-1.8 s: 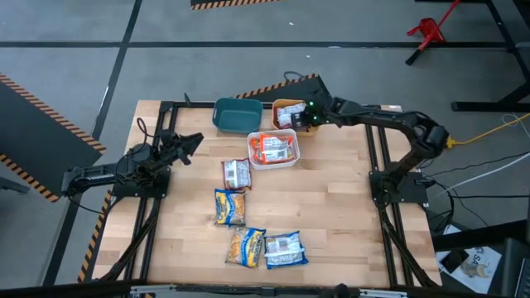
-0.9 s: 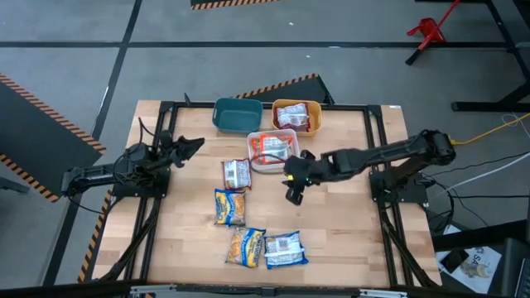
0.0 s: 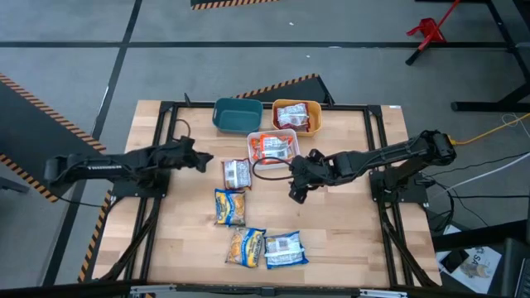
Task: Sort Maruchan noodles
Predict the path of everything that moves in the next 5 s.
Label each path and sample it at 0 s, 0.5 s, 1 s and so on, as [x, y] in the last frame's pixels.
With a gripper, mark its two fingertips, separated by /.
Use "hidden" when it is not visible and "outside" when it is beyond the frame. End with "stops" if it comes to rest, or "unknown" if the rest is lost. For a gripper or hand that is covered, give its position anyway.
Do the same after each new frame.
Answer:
dark red noodle packet: [237, 175] [237, 175] [244, 180] [249, 185] [249, 185] [248, 186] [248, 187] [248, 189] [247, 189] [247, 181] [247, 168]
blue and yellow noodle packet: [230, 207] [230, 207] [234, 211] [238, 214] [238, 214] [237, 216] [236, 217] [233, 219] stops
blue and yellow noodle packet: [246, 247] [246, 247] [246, 253] [246, 257] stops
robot's left gripper: [210, 154]/[214, 156] [218, 149]/[222, 152] [229, 172]/[232, 176] [233, 184]/[235, 189] [233, 184]/[235, 189] [233, 184]/[236, 189] [234, 184]/[236, 189] [234, 185]/[236, 190] [235, 180]/[237, 185] [235, 172]/[237, 177] [232, 158]/[233, 161]
robot's right gripper: [289, 182]/[296, 169] [288, 180]/[297, 169] [287, 183]/[297, 174] [267, 192]/[278, 185] [260, 188]/[272, 184] [256, 188]/[266, 184] [254, 193]/[261, 190] [257, 195]/[259, 194] [257, 194]/[257, 194] [254, 187]/[254, 187] [256, 168]/[256, 168]

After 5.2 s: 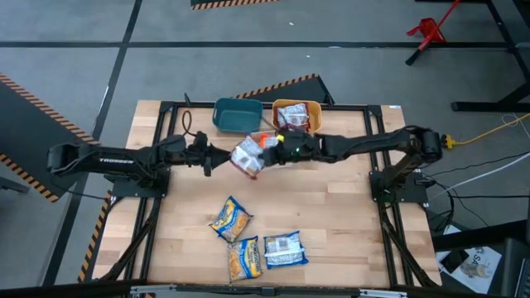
dark red noodle packet: [248, 157] [271, 126] [294, 108] [291, 103] [296, 112] [303, 115] stops
robot's left gripper: [231, 153]/[232, 157] [229, 149]/[231, 152] [226, 144]/[229, 147] [223, 137]/[226, 139] [220, 137]/[223, 138] [218, 134]/[222, 136] [217, 133]/[221, 135] [221, 140]/[224, 142] [221, 182]/[221, 186] [224, 187]/[223, 192] [222, 199]/[220, 207]
robot's right gripper: [259, 155]/[259, 155] [277, 126]/[277, 126] [303, 107]/[303, 107] [302, 100]/[302, 100] [304, 107]/[304, 107] [313, 109]/[313, 108] [308, 111]/[309, 105] [301, 94]/[303, 86] [283, 120]/[283, 111] [278, 169]/[278, 158] [287, 199]/[289, 184]

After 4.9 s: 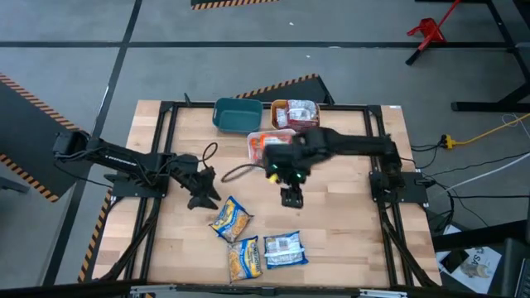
blue and yellow noodle packet: [231, 219] [231, 219] [231, 220] [226, 232] [222, 240] [218, 244] [211, 248] [207, 249] [210, 239] [215, 227] [220, 214]
robot's left gripper: [221, 201]/[218, 209] [226, 191]/[227, 200] [235, 197]/[236, 205] [234, 214]/[233, 222] [230, 221]/[229, 228] [226, 221]/[225, 227] [198, 225]/[197, 229] [183, 213]/[183, 221] [185, 209]/[186, 217] [188, 205]/[190, 213] [188, 207]/[190, 215]
robot's right gripper: [284, 198]/[285, 184] [300, 184]/[306, 168] [323, 193]/[331, 180] [311, 212]/[317, 200] [309, 211]/[315, 199] [289, 211]/[291, 197] [248, 239]/[247, 227] [223, 265]/[219, 255] [214, 256]/[212, 247] [214, 244]/[213, 234] [237, 205]/[238, 196]

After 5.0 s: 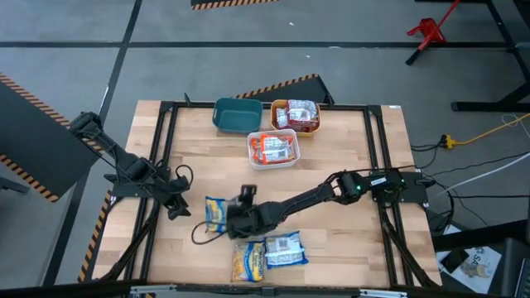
blue and yellow noodle packet: [220, 214] [220, 213] [220, 212] [221, 212] [222, 213] [222, 214] [225, 217] [233, 222] [234, 224] [237, 216] [236, 191]
robot's left gripper: [188, 207]/[190, 215] [202, 203]/[206, 207] [202, 204]/[208, 207] [208, 202]/[213, 202] [212, 201]/[218, 200] [215, 195]/[220, 193] [223, 201]/[229, 199] [229, 205]/[236, 203] [231, 200]/[238, 199] [235, 181]/[240, 180] [225, 148]/[224, 147]
robot's right gripper: [237, 205]/[238, 196] [242, 201]/[245, 192] [236, 215]/[244, 208] [231, 218]/[241, 212] [230, 211]/[239, 209] [232, 209]/[240, 207] [230, 206]/[239, 203] [231, 208]/[237, 205] [234, 210]/[234, 210] [234, 203]/[234, 203] [231, 180]/[231, 180]

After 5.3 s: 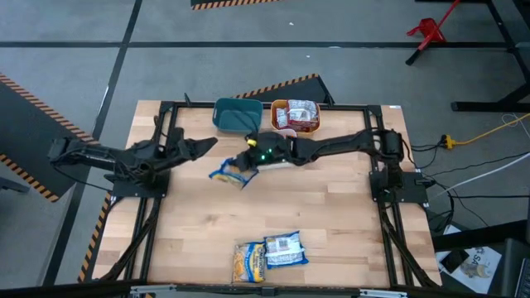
blue and yellow noodle packet: [234, 172] [240, 126] [245, 113] [243, 114] [244, 116] stops
blue and white noodle packet: [285, 249] [285, 249] [285, 249] [285, 249] [285, 249] [285, 249] [285, 249] [285, 250] [283, 250] [274, 226] [266, 207]
robot's left gripper: [217, 139]/[215, 138] [214, 136]/[211, 135] [213, 134]/[211, 133] [213, 135]/[212, 134] [213, 135]/[212, 134] [213, 135]/[213, 134] [220, 158]/[221, 160] [223, 182]/[222, 186] [231, 199]/[230, 204] [230, 200]/[230, 206] [235, 192]/[235, 199]
robot's right gripper: [228, 163]/[229, 163] [234, 118]/[234, 118] [244, 97]/[244, 97] [235, 97]/[235, 97] [240, 104]/[240, 104] [240, 104]/[243, 101] [257, 128]/[261, 123] [295, 218]/[300, 209] [286, 267]/[289, 256] [277, 238]/[280, 228] [275, 213]/[280, 204]

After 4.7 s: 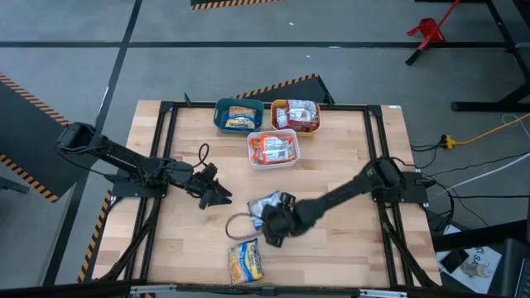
blue and white noodle packet: [268, 210] [265, 206] [266, 206] [266, 206] [266, 206] [265, 206] [263, 208] [241, 197] [236, 131] [239, 112] [240, 109]
robot's left gripper: [232, 196]/[232, 202] [237, 199]/[237, 207] [249, 207]/[250, 217] [249, 205]/[250, 214] [248, 203]/[250, 213] [248, 203]/[250, 213] [244, 203]/[246, 211] [231, 175]/[232, 182] [201, 140]/[200, 145] [194, 133]/[195, 138] [193, 131]/[194, 135]
robot's right gripper: [270, 224]/[274, 215] [280, 212]/[288, 205] [279, 215]/[292, 211] [276, 208]/[289, 206] [266, 206]/[277, 206] [259, 206]/[266, 207] [258, 208]/[261, 208] [239, 196]/[242, 196] [228, 136]/[232, 135] [238, 105]/[242, 106] [229, 104]/[233, 104]

